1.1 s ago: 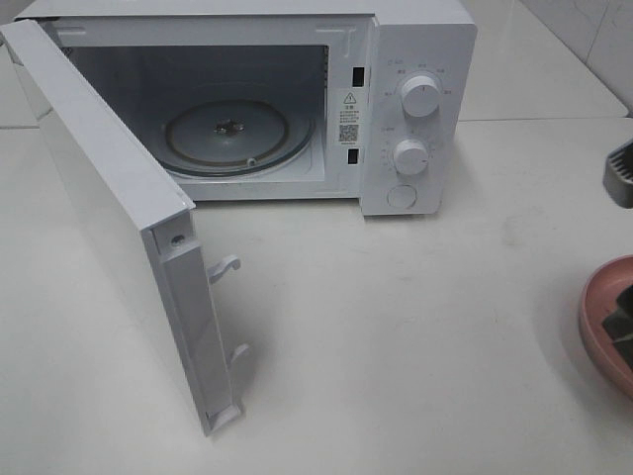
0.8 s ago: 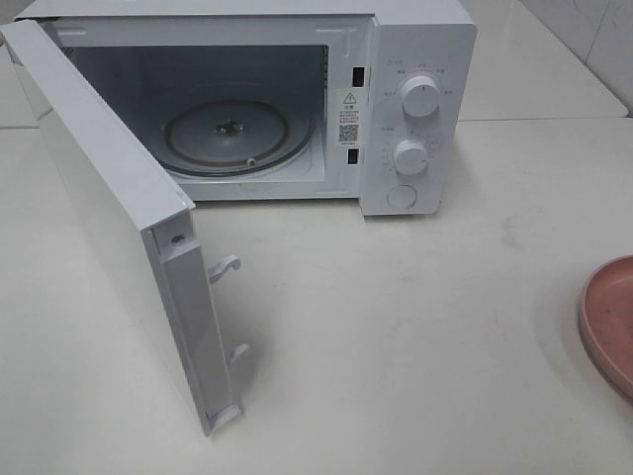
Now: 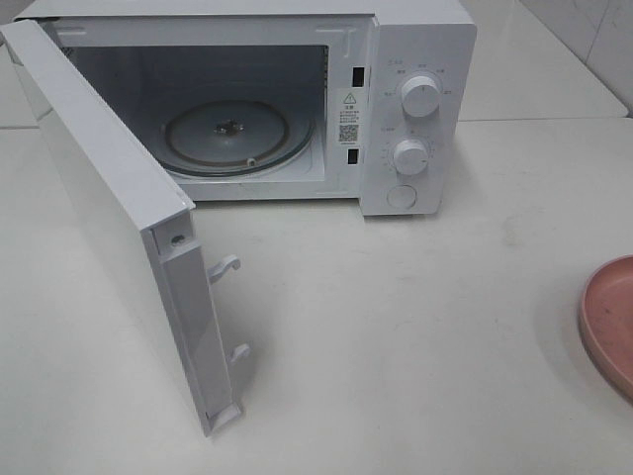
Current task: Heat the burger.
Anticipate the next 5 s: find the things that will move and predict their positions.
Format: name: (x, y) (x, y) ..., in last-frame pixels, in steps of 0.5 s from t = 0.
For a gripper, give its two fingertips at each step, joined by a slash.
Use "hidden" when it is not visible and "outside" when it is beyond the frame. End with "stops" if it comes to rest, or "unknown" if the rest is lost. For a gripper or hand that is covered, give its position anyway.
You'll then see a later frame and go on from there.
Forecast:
white microwave door: (123, 220) (123, 220) (123, 220) (123, 220) (123, 220) (123, 220) (123, 220) (123, 220) (123, 220) (123, 220) (185, 171)
left gripper: outside outside outside outside outside outside outside outside outside (79, 220)/(63, 168) (167, 199)/(145, 152)

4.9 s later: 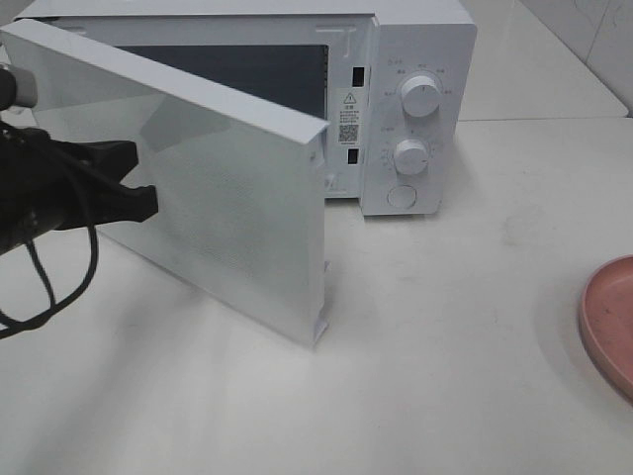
white microwave door: (182, 178) (201, 128) (201, 128) (201, 123) stops
left gripper: (154, 202)/(135, 154) (251, 178)/(213, 138) (321, 137)/(267, 105) (351, 128)/(298, 97) (381, 129)/(336, 99) (415, 172)/(405, 142) (313, 216)/(256, 191) (231, 251)/(136, 231) outside outside outside

